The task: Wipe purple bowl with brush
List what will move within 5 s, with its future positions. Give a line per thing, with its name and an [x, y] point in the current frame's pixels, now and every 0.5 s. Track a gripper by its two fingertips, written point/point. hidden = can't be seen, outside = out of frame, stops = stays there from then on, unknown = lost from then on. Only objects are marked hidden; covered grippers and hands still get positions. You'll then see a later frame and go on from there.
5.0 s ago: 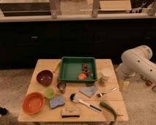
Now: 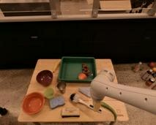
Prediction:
white dish brush with black bristles: [85, 103] [85, 103] [85, 103] [85, 104] [86, 104] [86, 104] [86, 105] [86, 105] stops
robot's right gripper: [96, 111]/[91, 92] [94, 111]/[89, 93] [92, 112]/[89, 94] [91, 113]/[88, 95] [91, 114]/[88, 96] [90, 115]/[89, 97] [91, 114]/[89, 99] [91, 112]/[90, 101] [91, 109]/[91, 104] [93, 107]/[92, 105] [94, 106]/[94, 104]

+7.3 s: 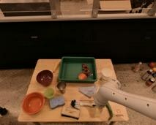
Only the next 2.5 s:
robot's right gripper: [96, 117]/[92, 98] [95, 117]/[92, 99] [94, 114]/[92, 104] [93, 109]/[93, 108] [93, 109]/[93, 108] [94, 106]/[94, 105]

